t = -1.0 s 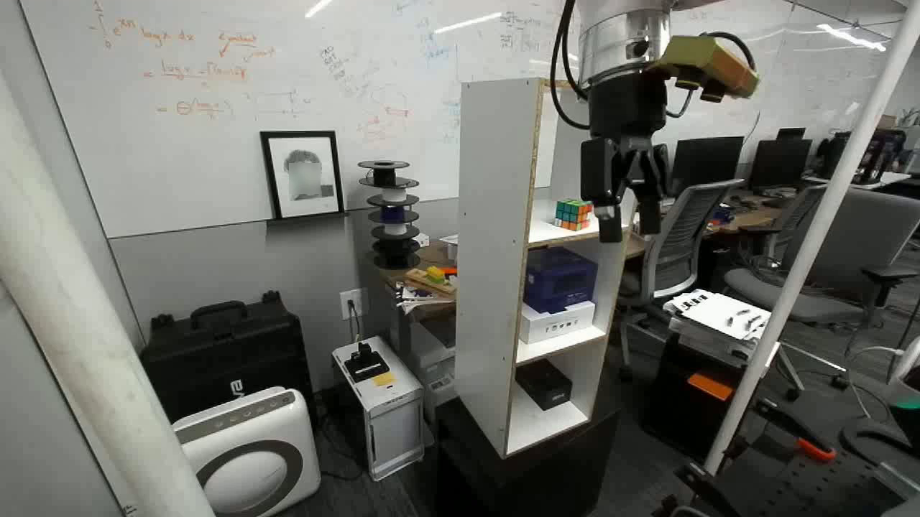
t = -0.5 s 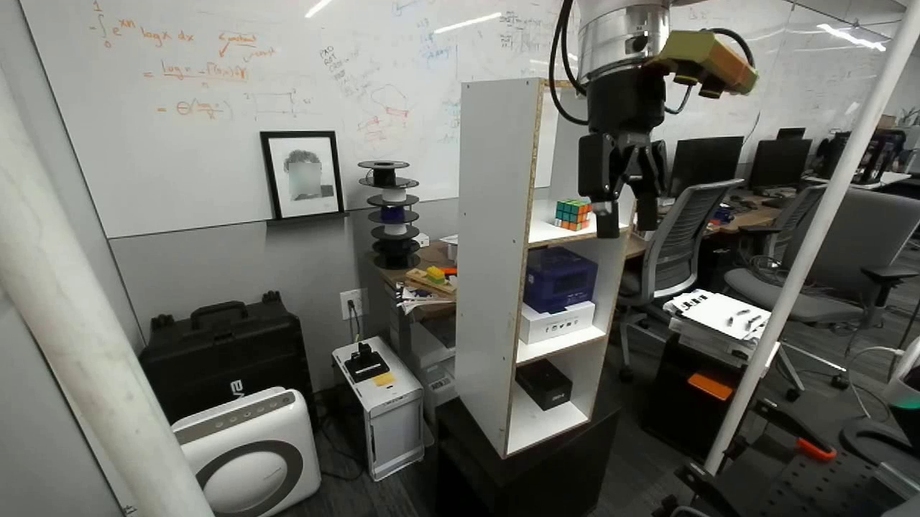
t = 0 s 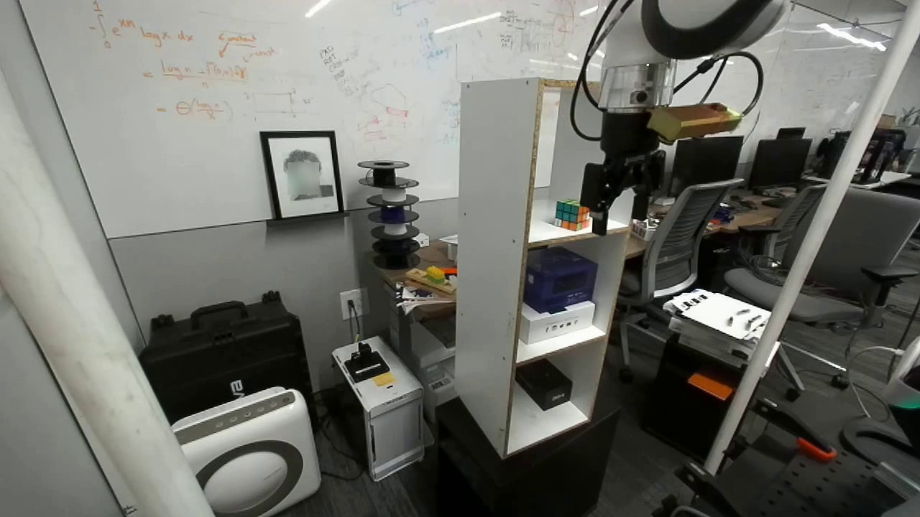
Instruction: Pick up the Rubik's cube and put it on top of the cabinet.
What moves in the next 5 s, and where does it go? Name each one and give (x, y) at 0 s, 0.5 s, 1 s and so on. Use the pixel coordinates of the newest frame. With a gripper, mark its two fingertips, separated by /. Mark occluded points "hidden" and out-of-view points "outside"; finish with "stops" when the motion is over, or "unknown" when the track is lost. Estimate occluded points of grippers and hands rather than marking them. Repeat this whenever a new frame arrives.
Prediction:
Rubik's cube: (572, 214) (572, 214) (572, 214) (572, 214) (572, 214) (577, 215) (603, 220) (610, 166) (627, 45) (622, 24) (608, 45)
gripper: (639, 221)/(602, 235) (640, 210)/(601, 217) (624, 209)/(587, 212) (599, 202)/(564, 206) (586, 223)/(556, 226) (585, 226)/(561, 229) (613, 235)/(586, 237) (616, 189)/(585, 185) (634, 66)/(599, 55) (650, 11)/(616, 2) (618, 65)/(588, 60)

